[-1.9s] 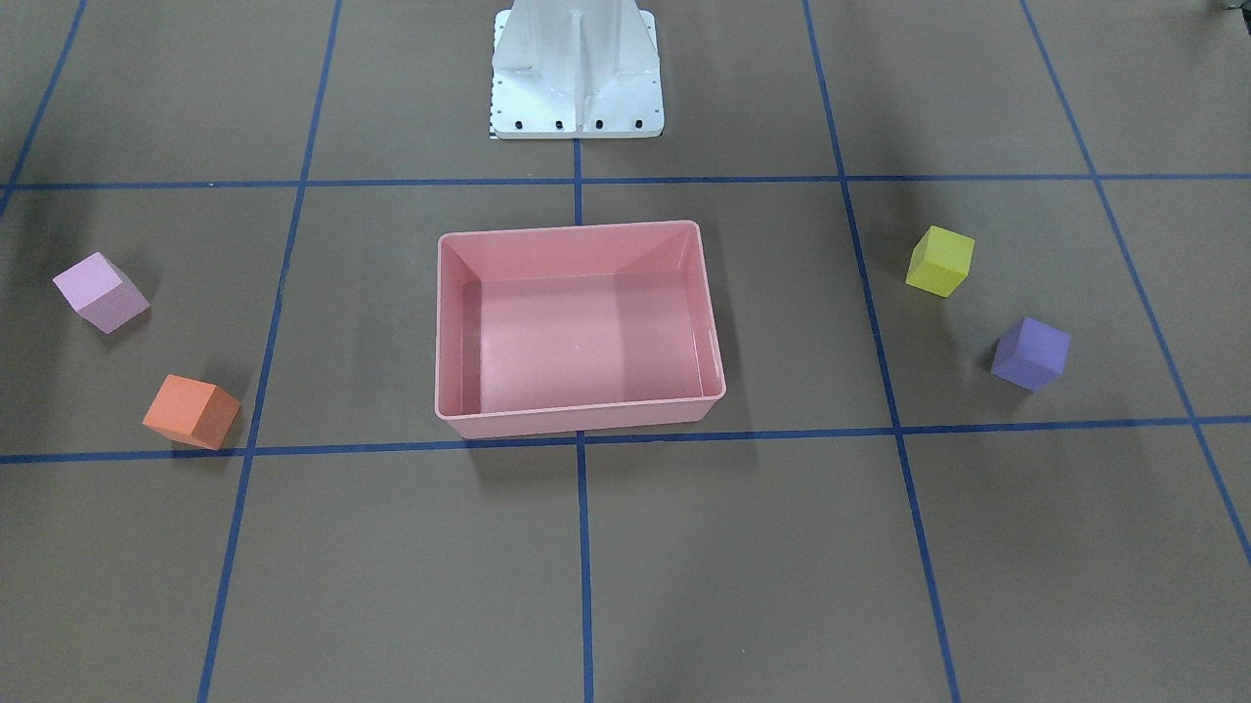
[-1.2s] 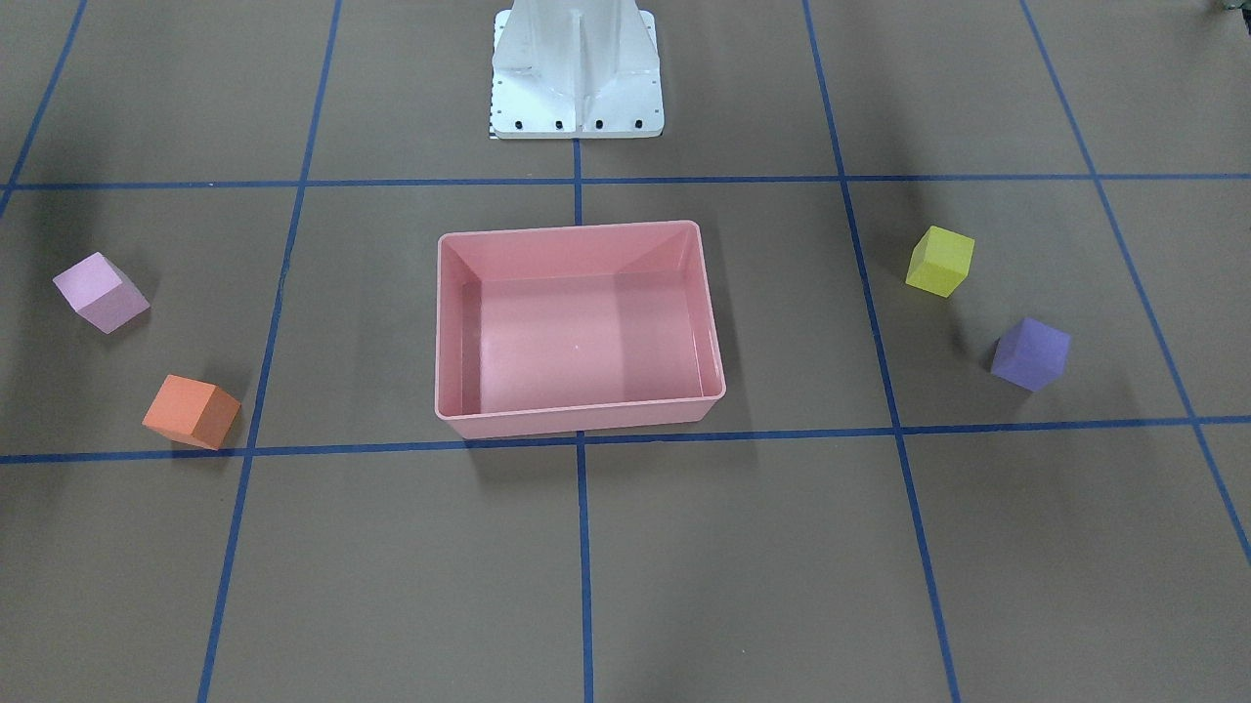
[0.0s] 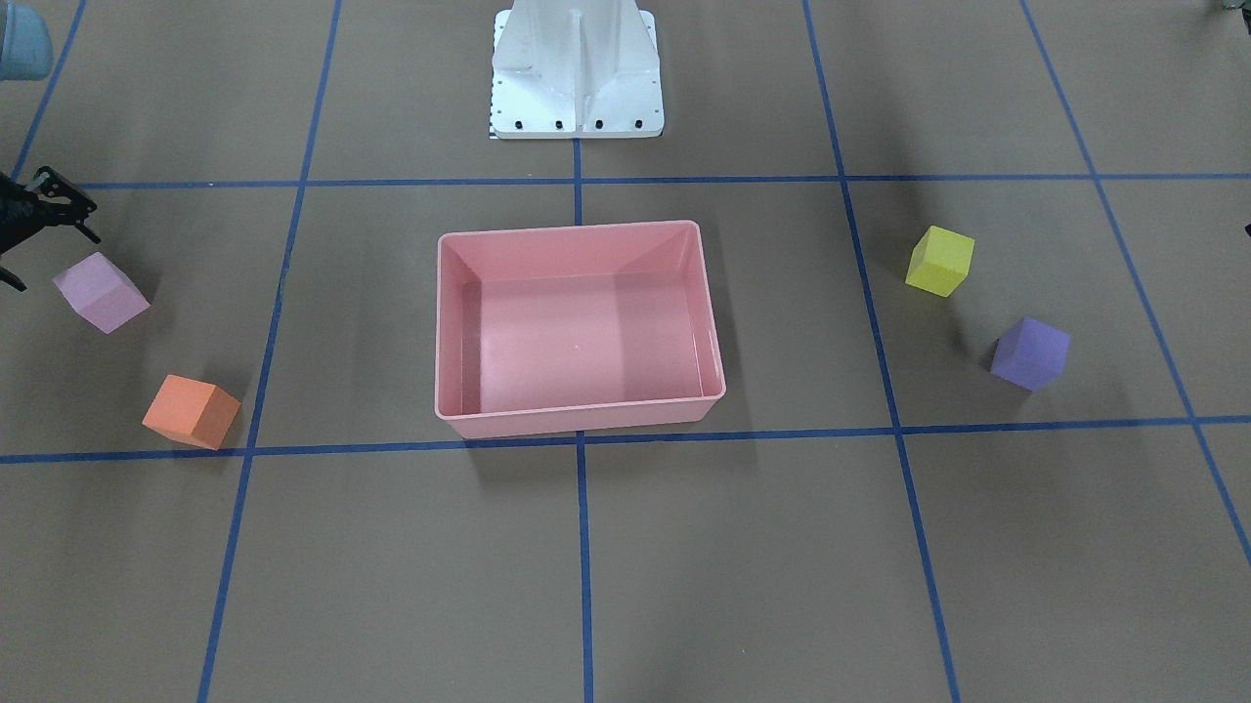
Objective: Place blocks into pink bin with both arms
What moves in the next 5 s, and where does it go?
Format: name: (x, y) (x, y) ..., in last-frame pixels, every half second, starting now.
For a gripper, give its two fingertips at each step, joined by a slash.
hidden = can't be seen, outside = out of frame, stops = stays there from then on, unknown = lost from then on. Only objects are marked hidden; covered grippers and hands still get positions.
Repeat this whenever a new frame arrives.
light pink block: (102, 293) (103, 293) (103, 293) (111, 292) (123, 297) (175, 307) (271, 307) (389, 297) (505, 288) (544, 320) (547, 322)
yellow block: (940, 262) (940, 262) (940, 262) (940, 262) (940, 262) (940, 262) (940, 262) (940, 262) (940, 262) (940, 262) (911, 257)
robot's left gripper: outside outside outside outside outside/(1198, 261) (1112, 274)/(1053, 265) (1052, 269)/(988, 253) (1049, 271)/(985, 254) (1016, 272)/(953, 254) (987, 268)/(926, 250) (973, 270)/(915, 253)
robot's right gripper: (93, 243)/(25, 286) (106, 257)/(40, 300) (117, 275)/(53, 317) (125, 275)/(82, 306) (148, 273)/(112, 302) (184, 294)/(140, 321) (378, 282)/(334, 298) (514, 275)/(469, 283) (532, 279)/(489, 286) (547, 272)/(479, 284) (540, 282)/(471, 292)

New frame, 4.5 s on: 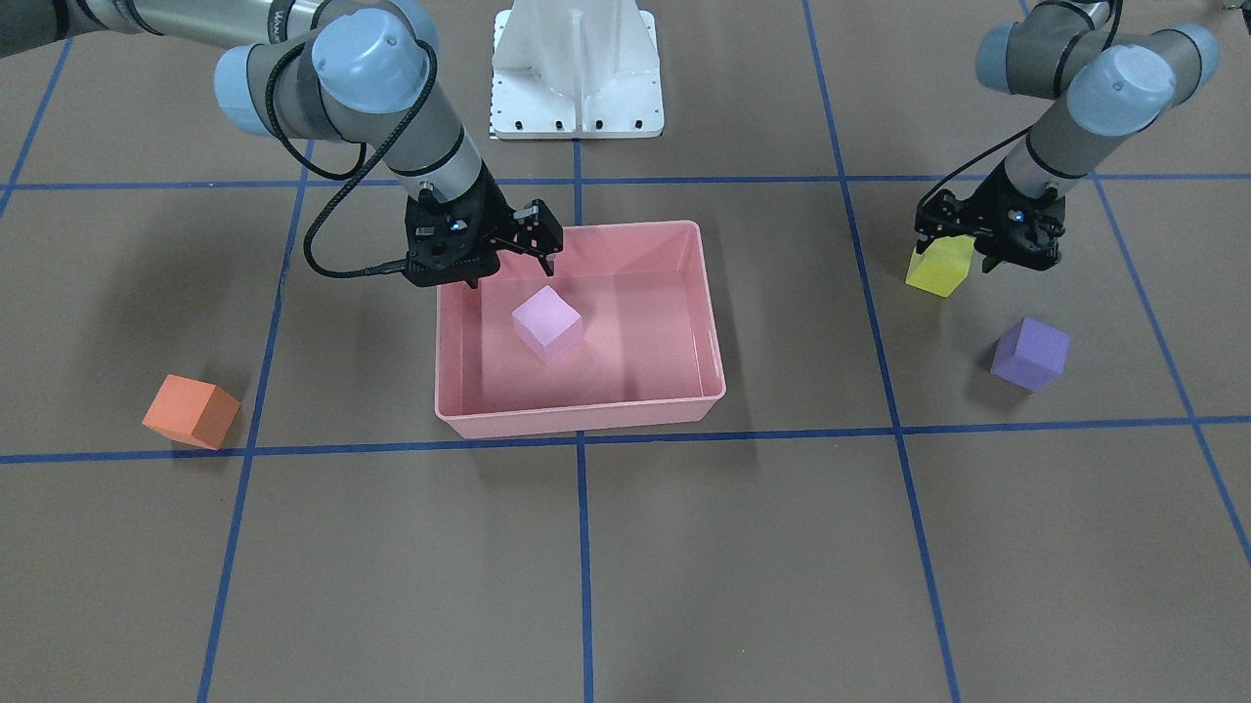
yellow block: (940, 262) (909, 256) (877, 251) (813, 258) (719, 277) (629, 296) (626, 310) (631, 317) (633, 324) (630, 334) (628, 344)
robot's left gripper: (986, 268)/(925, 251) (972, 270)/(914, 254) (928, 260)/(893, 250) (824, 248)/(787, 243) (725, 246)/(681, 247) (655, 292)/(611, 298) (651, 309)/(608, 316) (664, 311)/(623, 319) (664, 308)/(624, 316) (675, 307)/(619, 317) (675, 306)/(618, 316)
robot's right gripper: (547, 273)/(478, 285) (539, 283)/(469, 293) (435, 320)/(363, 324) (233, 378)/(159, 378) (151, 413)/(78, 405) (141, 416)/(72, 399) (189, 404)/(121, 385) (205, 394)/(136, 379) (204, 392)/(134, 377) (210, 405)/(141, 391) (218, 423)/(156, 413)

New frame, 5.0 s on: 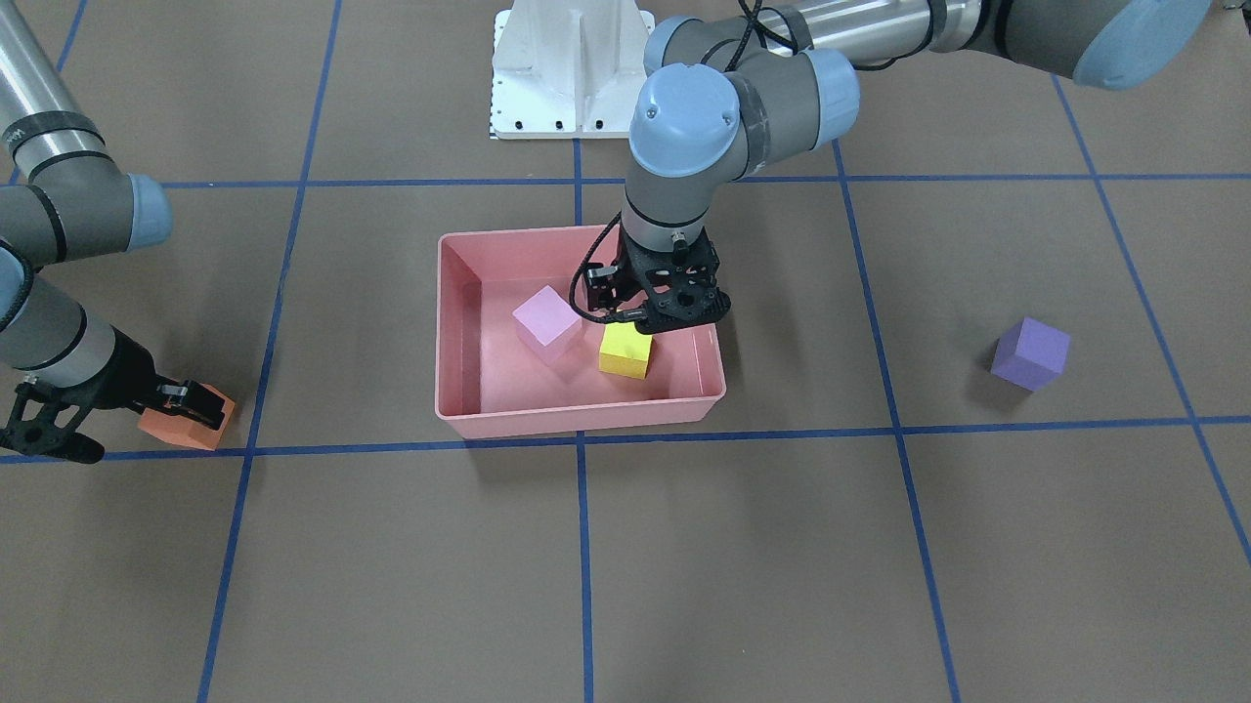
orange block: (188, 414) (253, 383) (319, 352) (403, 333) (490, 324) (496, 323) (494, 347) (491, 371) (489, 394) stops
robot's left gripper: (675, 306)/(617, 316) (761, 283)/(703, 283) (975, 297)/(909, 288) (1104, 352)/(1038, 337) (1118, 387)/(1051, 372) (1118, 386)/(1051, 371) (1097, 384)/(1032, 364) (1080, 373)/(1018, 352) (1064, 364)/(1005, 343) (1067, 362)/(1009, 343) (1055, 356)/(1008, 340)
robot's right gripper: (217, 423)/(154, 413) (216, 417)/(172, 412) (287, 372)/(237, 366) (469, 327)/(421, 319) (517, 330)/(470, 322) (521, 326)/(476, 318) (531, 325)/(458, 315) (473, 321)/(396, 315) (368, 334)/(288, 332) (328, 338)/(247, 336) (261, 338)/(179, 338)

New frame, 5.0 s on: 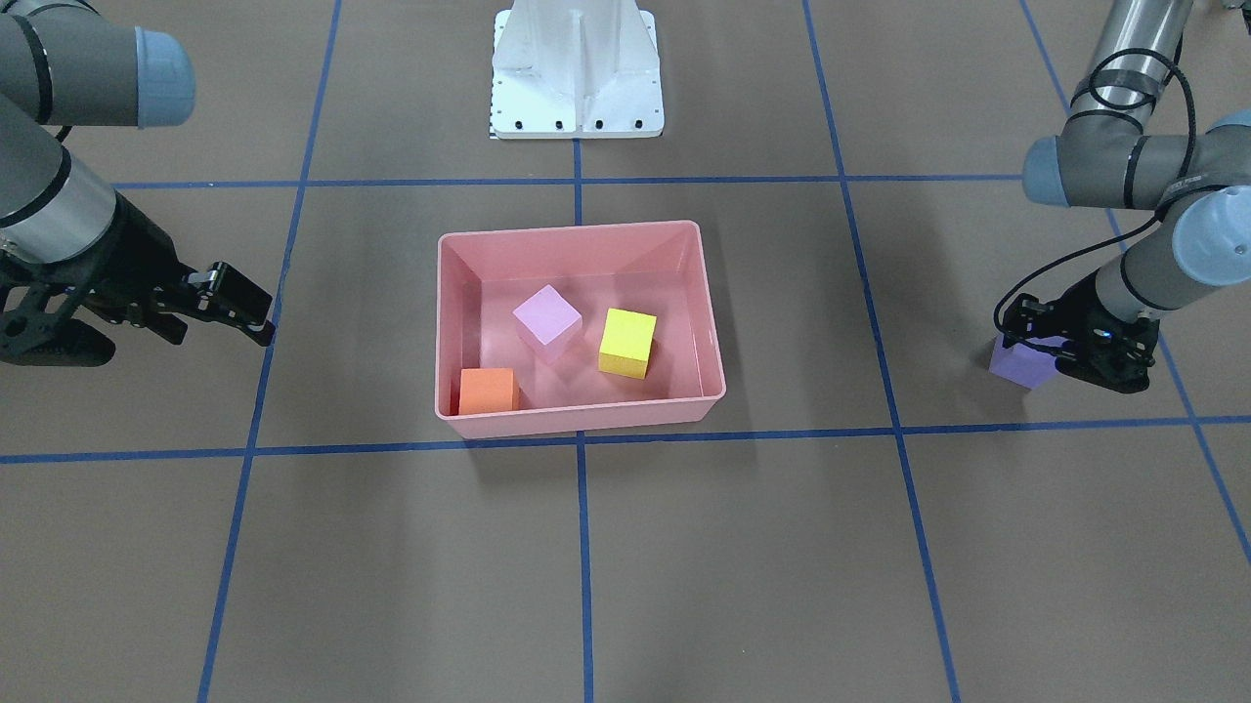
purple block: (1028, 353) (966, 336) (845, 312) (717, 287) (643, 275) stops
robot's left gripper: (1058, 356)/(1008, 340) (995, 335)/(954, 322) (809, 285)/(768, 277) (702, 246)/(660, 240) (732, 249)/(666, 240) (930, 252)/(864, 240) (1226, 264)/(1149, 250) outside/(1246, 246) outside outside outside/(1245, 251)
robot's right gripper: (269, 338)/(188, 337) (158, 330)/(76, 333) (90, 323)/(5, 330) (87, 323)/(2, 330) (82, 321)/outside (4, 294)/outside outside outside outside outside outside

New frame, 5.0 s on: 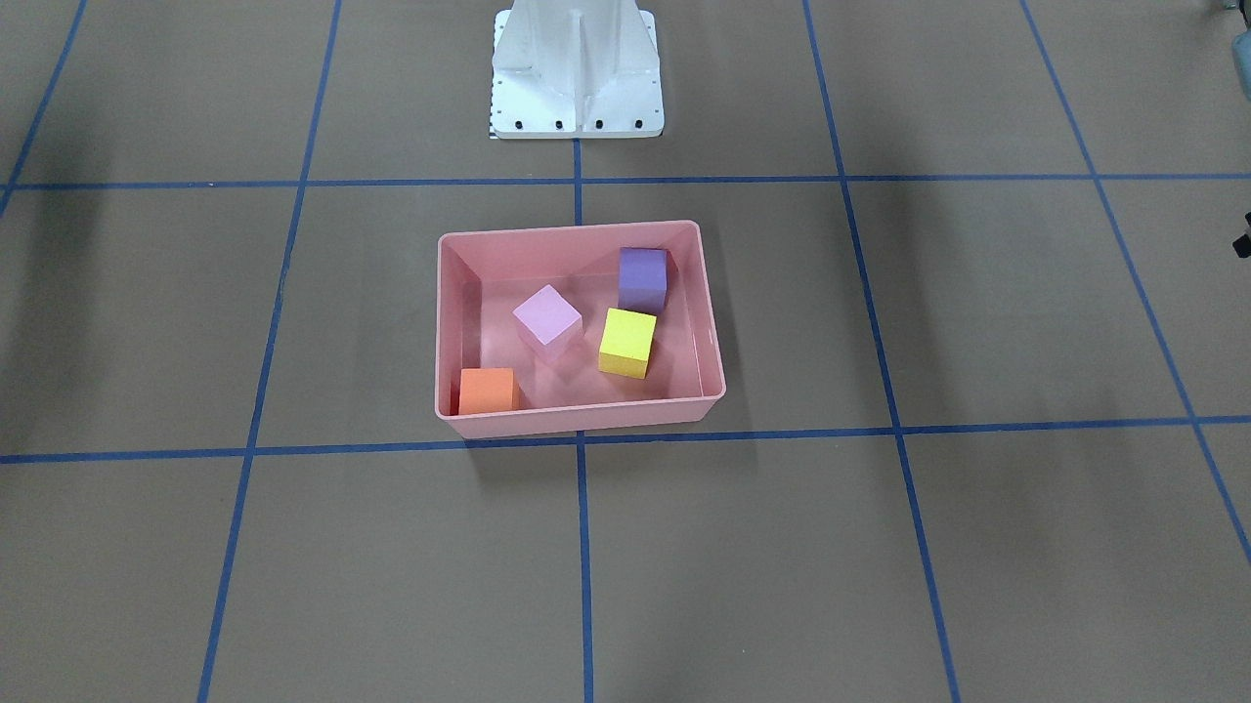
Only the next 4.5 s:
robot's left gripper: outside/(1246, 251) outside/(1237, 247) outside outside stops

